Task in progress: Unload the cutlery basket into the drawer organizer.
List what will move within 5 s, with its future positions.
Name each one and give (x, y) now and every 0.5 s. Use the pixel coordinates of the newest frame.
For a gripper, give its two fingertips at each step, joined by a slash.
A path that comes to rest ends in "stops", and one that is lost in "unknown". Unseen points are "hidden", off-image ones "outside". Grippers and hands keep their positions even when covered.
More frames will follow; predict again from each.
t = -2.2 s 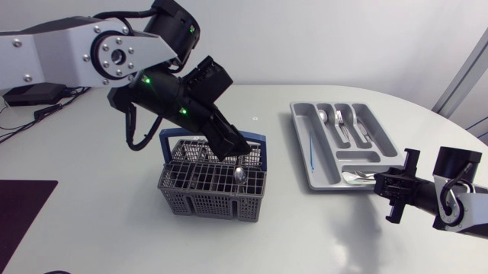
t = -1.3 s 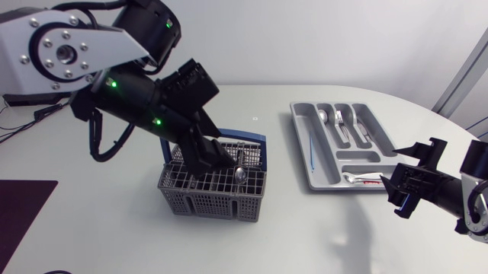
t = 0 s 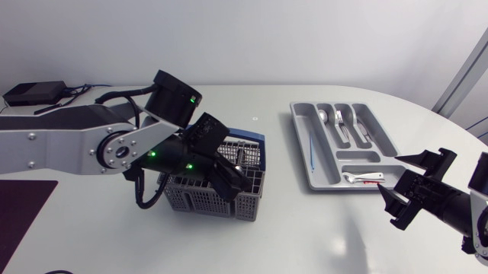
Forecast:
gray cutlery basket with blue handle: (212, 178) (212, 178) (212, 178) (212, 178) (212, 177) (213, 171) stops
small metal spoon: (239, 180) (239, 180) (239, 180) (239, 180) (239, 178) (239, 173) (239, 173) hidden hidden hidden (237, 169)
robot's left gripper: (232, 173)/(251, 192) (232, 171)/(247, 186) (227, 174)/(241, 190) (228, 180)/(236, 189) (230, 182)/(237, 190) (234, 176)/(243, 185) (228, 166)/(242, 178) (236, 168)/(250, 178) (244, 171)/(246, 172) (244, 169)/(245, 169) (238, 159)/(238, 159)
robot's right gripper: (376, 187)/(395, 160) (371, 191)/(390, 163) (319, 199)/(325, 181) (272, 218)/(272, 217) (251, 203)/(251, 203) (253, 194)/(253, 193) (275, 209)/(282, 184) (287, 213)/(295, 185) (291, 213)/(300, 185) (295, 214)/(304, 185) (297, 216)/(305, 187)

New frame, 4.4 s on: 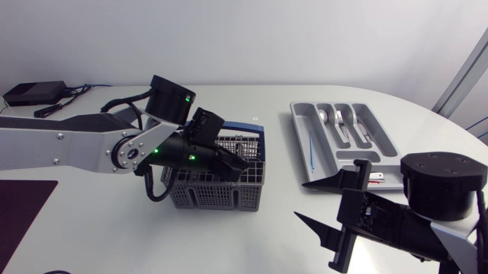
small metal spoon: hidden (238, 169) (235, 167) (246, 176) (261, 189) (276, 198) (284, 205) (284, 209) stops
robot's left gripper: (246, 171)/(246, 171) (237, 163)/(238, 163) (234, 160)/(235, 160) (225, 155)/(225, 155) (248, 188)/(248, 189) (269, 213)/(269, 213) (274, 215)/(274, 215) stops
robot's right gripper: (294, 214)/(303, 186) (296, 215)/(305, 187) (298, 216)/(307, 187) (301, 216)/(310, 187) (308, 203)/(318, 172) (288, 221)/(291, 196) (286, 213)/(287, 204) (284, 212)/(285, 200) (284, 215)/(286, 198) (283, 214)/(284, 204) (281, 215)/(282, 204)

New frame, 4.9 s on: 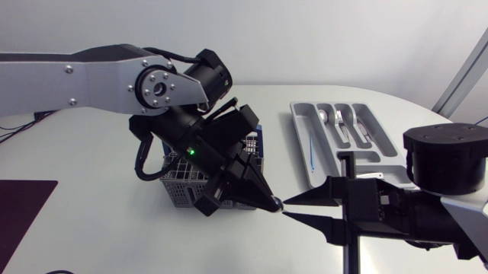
small metal spoon: (287, 209) (289, 210) (291, 210) (294, 209) (348, 186) (364, 179) (364, 179) (363, 179) (363, 178) (362, 178) hidden
robot's left gripper: (275, 217)/(275, 218) (277, 217)/(277, 217) (277, 217)/(277, 218) (270, 187)/(268, 220) (244, 157)/(245, 185) (216, 138)/(221, 160) (200, 129)/(208, 149) (204, 132)/(213, 153) (205, 132)/(213, 152) (195, 123)/(203, 143) (160, 132)/(171, 158)
robot's right gripper: (281, 215)/(282, 204) (279, 214)/(279, 210) (279, 213)/(279, 213) (288, 211)/(288, 211) (343, 188)/(343, 188) (361, 178)/(361, 178) (369, 179)/(369, 179) (368, 175)/(368, 174) (371, 184)/(376, 161) (376, 173)/(388, 147) (319, 157)/(323, 147)

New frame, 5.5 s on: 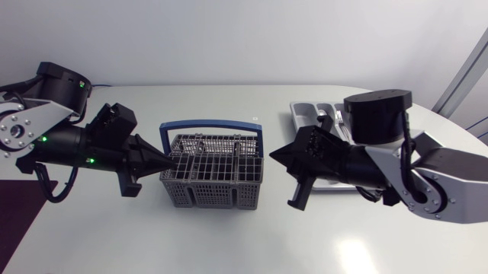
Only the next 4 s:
robot's left gripper: (174, 169)/(175, 172) (183, 175)/(183, 175) (184, 172)/(184, 172) (145, 138)/(156, 153) (94, 119)/(126, 141) (83, 131)/(119, 144) (72, 148)/(112, 158) (65, 167)/(108, 171) unknown
robot's right gripper: (270, 157)/(270, 157) (254, 168)/(254, 168) (255, 157)/(255, 157) (300, 132)/(301, 131) (377, 125)/(388, 119) (392, 139)/(443, 122) (389, 154)/(441, 143) (387, 164)/(433, 161) unknown

